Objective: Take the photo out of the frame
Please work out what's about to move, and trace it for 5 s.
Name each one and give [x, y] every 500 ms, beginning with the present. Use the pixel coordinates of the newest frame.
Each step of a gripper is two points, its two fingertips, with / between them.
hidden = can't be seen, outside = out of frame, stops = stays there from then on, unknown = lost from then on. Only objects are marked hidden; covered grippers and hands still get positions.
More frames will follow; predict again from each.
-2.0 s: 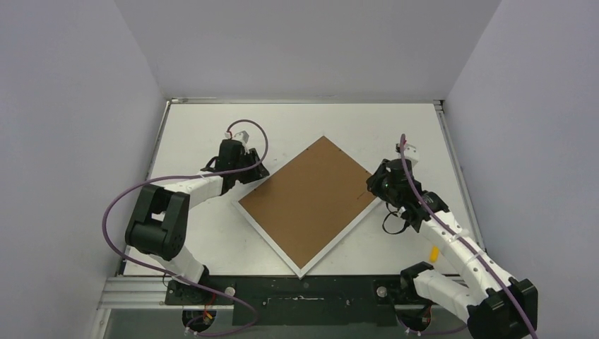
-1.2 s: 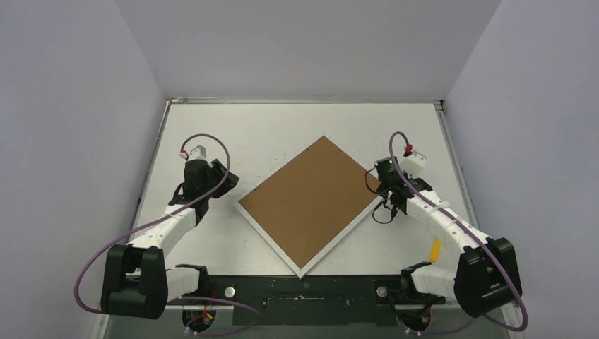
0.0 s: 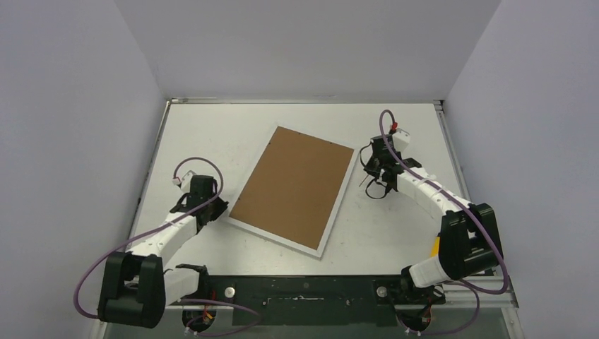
white picture frame with brown backing: [293, 189] [306, 186] [319, 183] [327, 181] stops
thin clear-handled screwdriver: [370, 173] [349, 178] [328, 182] [311, 186] [305, 188] [311, 194] [311, 205] [308, 213] [310, 212] [319, 207] [303, 208]
robot's left gripper: [224, 207]/[225, 206] [267, 224]/[269, 223] [263, 208]/[270, 208] [283, 192]/[296, 199] [299, 192]/[304, 196] [305, 200]/[305, 201] [305, 213]/[305, 214] [306, 215]/[306, 217] [306, 215]/[307, 218] [284, 192]/[303, 208] [256, 195]/[274, 192]
robot's right gripper: [370, 167]/[374, 169] [386, 166]/[389, 168] [348, 157]/[352, 158] [308, 176]/[310, 176] [301, 180]/[303, 180] [312, 183]/[322, 182] [309, 203]/[318, 201] [311, 212]/[317, 212] [311, 213]/[313, 212] [318, 206]/[320, 206] [304, 206]/[306, 207]

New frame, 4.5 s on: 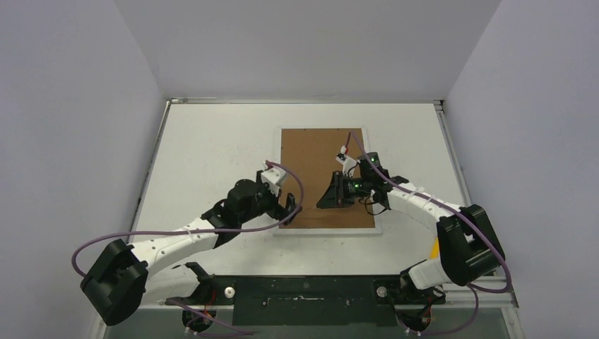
thin clear-handled screwdriver: [319, 207] [302, 208] [300, 208] stops
robot's left gripper: [282, 190]/[301, 206] [256, 196]/[274, 193] [264, 210]/[274, 208] [269, 211]/[276, 210] [270, 209]/[276, 208] [271, 206]/[277, 204] stops
robot's right gripper: [318, 205]/[320, 206] [304, 206]/[306, 207] [302, 206]/[304, 208] stops

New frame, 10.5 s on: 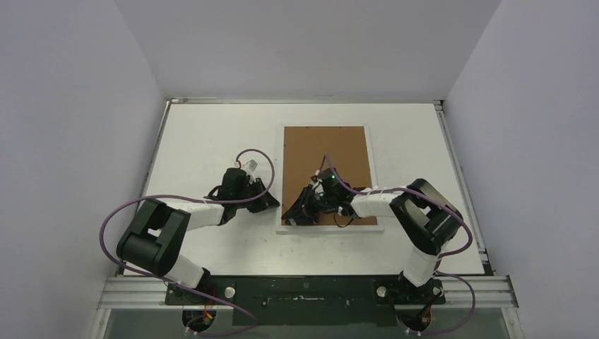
thin clear-handled screwdriver: [289, 216] [304, 203] [313, 214] [300, 219] [300, 218] [300, 219] [301, 219] [299, 222] [298, 224] [305, 218] [384, 179]
robot's right gripper: [283, 218]/[286, 220] [298, 203]/[300, 205] [307, 219]/[310, 219] [299, 226]/[302, 225] [294, 225]/[297, 225] [294, 225]/[297, 225] [296, 225]/[300, 225] [297, 229]/[300, 229] [292, 231]/[296, 231] [301, 224]/[305, 224] [383, 172]/[387, 174]

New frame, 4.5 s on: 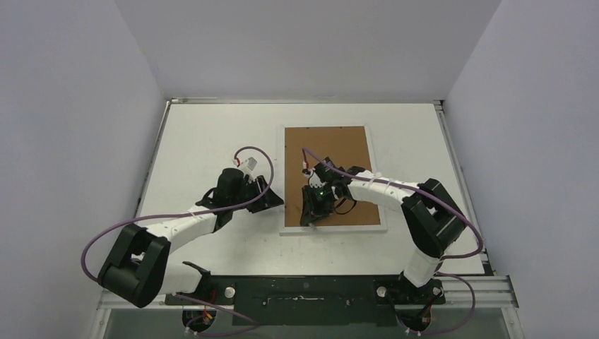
thin clear-handled screwdriver: [306, 217] [390, 176] [397, 195] stops
yellow-handled screwdriver: hidden [437, 243] [437, 243] [437, 243] [437, 243] [437, 243] [434, 241] [426, 234] [423, 230] [423, 230] [424, 217]
robot's left gripper: [276, 203]/[283, 201] [275, 201]/[287, 200] [274, 203]/[286, 201] [270, 211]/[283, 210] [271, 211]/[284, 211] [272, 215]/[285, 215] [271, 216]/[284, 216] [272, 211]/[285, 210] [273, 209]/[285, 208] [267, 207]/[280, 205] [266, 209]/[278, 208]
robot's right gripper: [302, 223]/[306, 223] [386, 172]/[390, 174] [392, 193]/[399, 196] [404, 188]/[429, 202] [448, 211]/[464, 235] [435, 223]/[449, 247] [431, 222]/[439, 235] [437, 217]/[438, 219] [419, 207]/[436, 227] [410, 225]/[423, 243] [415, 226]/[418, 230]

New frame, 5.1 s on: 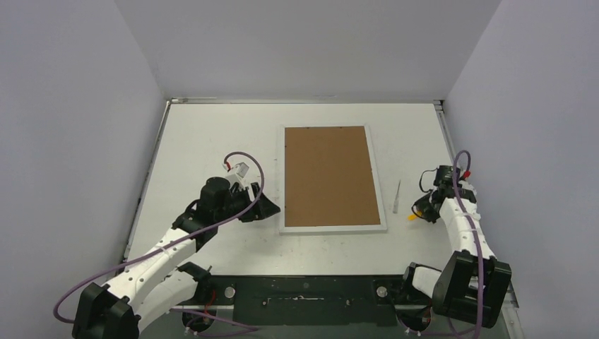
yellow-handled screwdriver: [425, 212] [352, 172] [304, 186] [297, 196] [296, 199] [295, 196] [290, 187] [284, 178] [284, 177] [285, 176] [328, 169]
robot's left gripper: [266, 210]/[279, 208] [271, 199]/[284, 196] [279, 190]/[290, 181] [287, 184]/[292, 179] [289, 184]/[291, 181] [289, 182]/[289, 181] [281, 166]/[281, 165] [269, 163]/[269, 163] [270, 163]/[270, 163] [271, 163]/[270, 162] [263, 185]/[270, 173]
robot's right gripper: [419, 211]/[422, 215] [349, 175]/[353, 175] [303, 193]/[306, 190] [296, 202]/[299, 199] [296, 206]/[298, 203] [291, 206]/[309, 192] [298, 181]/[309, 186] [290, 175]/[295, 183] [286, 175]/[288, 180] [285, 176]/[286, 179] [330, 168]/[332, 170]

